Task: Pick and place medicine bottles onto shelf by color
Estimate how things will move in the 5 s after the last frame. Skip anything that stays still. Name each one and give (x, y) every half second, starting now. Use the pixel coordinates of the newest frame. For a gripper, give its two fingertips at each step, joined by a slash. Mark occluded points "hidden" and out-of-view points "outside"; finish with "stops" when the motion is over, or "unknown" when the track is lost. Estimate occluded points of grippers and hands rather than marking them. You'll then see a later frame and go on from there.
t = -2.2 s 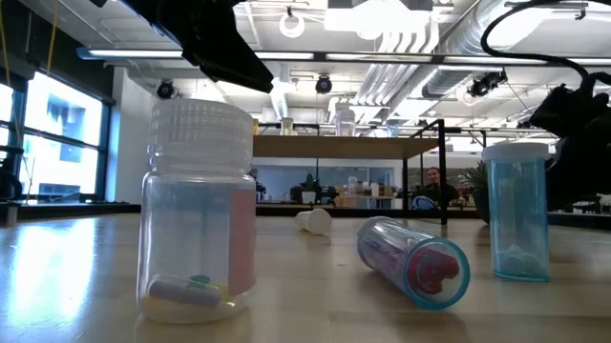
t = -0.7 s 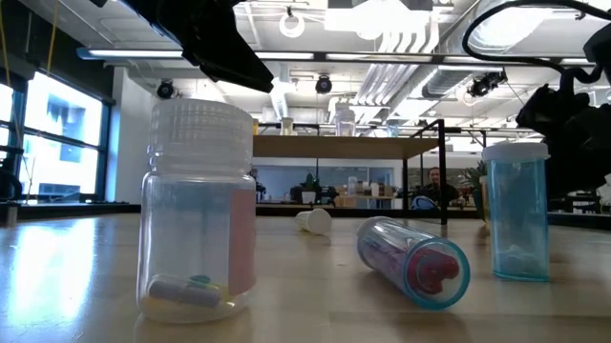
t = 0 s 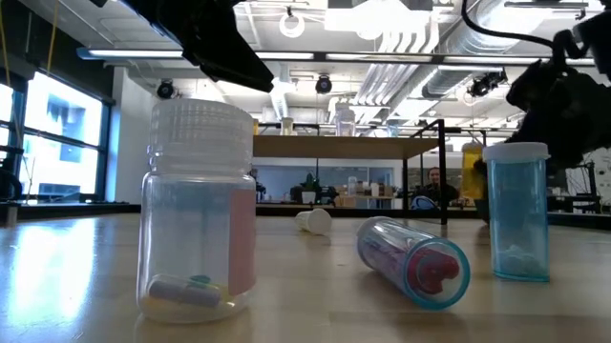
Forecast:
orange pill bottle: (473, 171) (423, 149) (374, 127) (326, 107) (298, 94) (293, 86) (293, 86) (292, 86) (292, 87) (289, 87) (272, 80)
robot's left gripper: (272, 88)/(271, 81) (279, 89)/(277, 80) (295, 71)/(292, 55) (295, 74)/(292, 58) (296, 73)/(292, 57) (295, 76)/(294, 60) (296, 72)/(295, 62) (295, 71)/(295, 63) (295, 72)/(294, 64) (292, 80)/(293, 74) (269, 68)/(272, 64)
robot's right gripper: (471, 167)/(469, 172) (429, 105)/(428, 111) (375, 98)/(374, 105) (325, 105)/(326, 112) (298, 90)/(300, 98) (293, 81)/(295, 88) (293, 80)/(295, 88) (293, 80)/(295, 88) (293, 78)/(297, 90) (324, 64)/(326, 77) (358, 2)/(358, 16)

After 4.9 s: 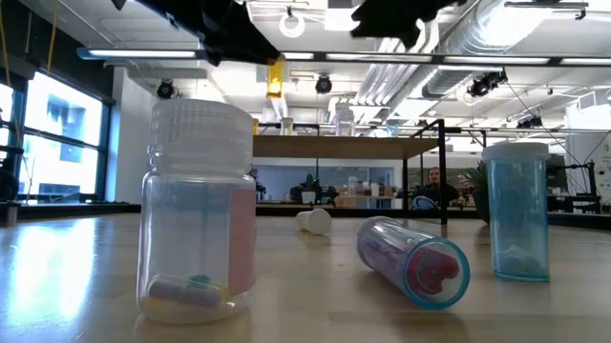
orange pill bottle: (275, 75) (259, 99) (248, 117) (246, 123) stops
robot's left gripper: (275, 63)/(278, 59) (252, 89)/(258, 87) (248, 107)/(255, 106) (244, 112)/(251, 111) (245, 116)/(252, 115) (245, 118)/(252, 117) (241, 121)/(252, 119) (240, 102)/(251, 99) (244, 61)/(251, 51) (243, 48)/(244, 32) (236, 45)/(234, 28)
robot's right gripper: (351, 20)/(351, 33) outside outside outside outside outside outside outside outside outside/(421, 19) (479, 15)/(444, 49)

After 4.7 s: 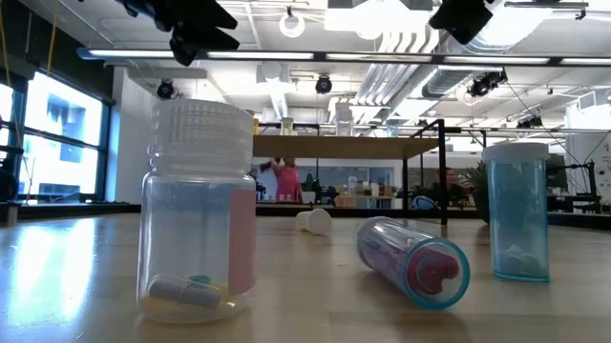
blue pill bottle with white cap: (517, 212) (517, 212) (517, 212) (517, 212) (500, 193) (471, 161) (442, 130) (421, 82) (401, 35) (405, 74) (398, 100)
robot's right gripper: outside/(432, 25) (492, 36)/(450, 69) (519, 64)/(458, 100) (530, 135)/(463, 158) (534, 164)/(464, 183) (514, 171)/(477, 181) (439, 94)/(419, 104) (372, 11)/(374, 12) (393, 15)/(399, 17) (398, 64)/(404, 67) (390, 88)/(396, 91)

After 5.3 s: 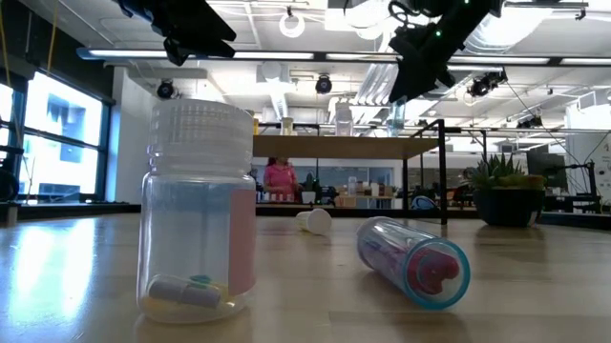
robot's left gripper: (234, 54)/(235, 40) (234, 54)/(235, 40) (234, 54)/(235, 40) (234, 54)/(235, 40) (228, 64)/(228, 51) (222, 73)/(220, 63) (246, 110)/(240, 109) (282, 122)/(274, 127) (313, 130)/(302, 135) (309, 199)/(293, 210) (313, 221)/(299, 232)
robot's right gripper: (390, 102)/(395, 105) (388, 118)/(394, 121) (388, 119)/(395, 122) (385, 116)/(393, 119) (386, 88)/(394, 92) (395, 80)/(401, 85) (407, 74)/(411, 77) (421, 58)/(426, 63) stops

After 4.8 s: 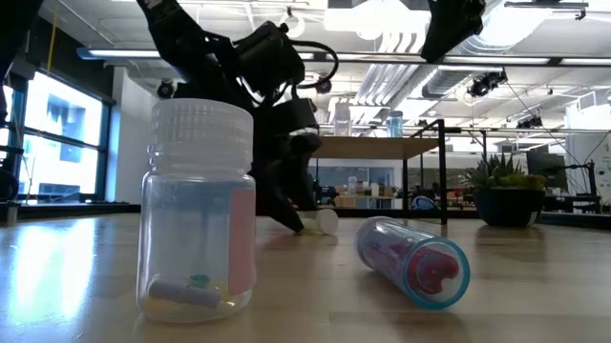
pale yellow pill bottle: (316, 222) (317, 222) (323, 214) (350, 171) (341, 95) (299, 26) (265, 31) (265, 37) stops
robot's left gripper: (314, 218)/(298, 230) (308, 225)/(297, 233) (307, 225)/(303, 230) (342, 188)/(338, 189) (365, 74)/(361, 67) (297, 38)/(294, 30) (267, 47)/(267, 41) (267, 49)/(267, 43) stops
robot's right gripper: (422, 59)/(427, 63) (422, 59)/(427, 63) (422, 58)/(427, 63) (412, 35)/(413, 47) outside/(387, 14) outside outside outside outside/(274, 14) (266, 14)/(268, 28) (266, 16)/(268, 26)

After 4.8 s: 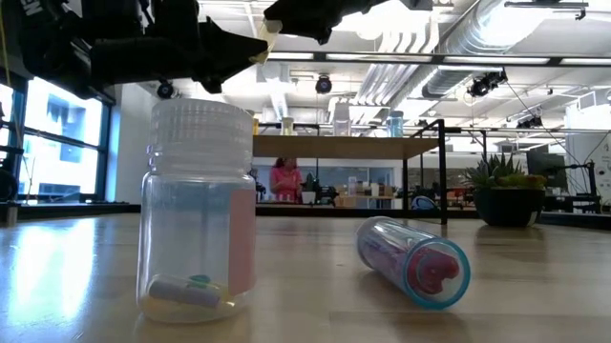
pale yellow pill bottle: (266, 39) (267, 40) (268, 41) (279, 41) (298, 40) (302, 48) (294, 84) (287, 114) (287, 119) (287, 125) (287, 125)
robot's left gripper: (267, 51)/(268, 47) (267, 50)/(267, 46) (267, 52)/(268, 43) (259, 58)/(263, 48) (240, 35)/(246, 24) (256, 44)/(260, 32) (259, 53)/(263, 39) stops
robot's right gripper: (266, 15)/(268, 27) (267, 18)/(268, 26) (267, 20)/(268, 27) (279, 26)/(281, 32) (298, 28)/(301, 32) (302, 36)/(305, 41) (285, 83)/(288, 86) (282, 99)/(286, 102) (283, 113)/(286, 115) stops

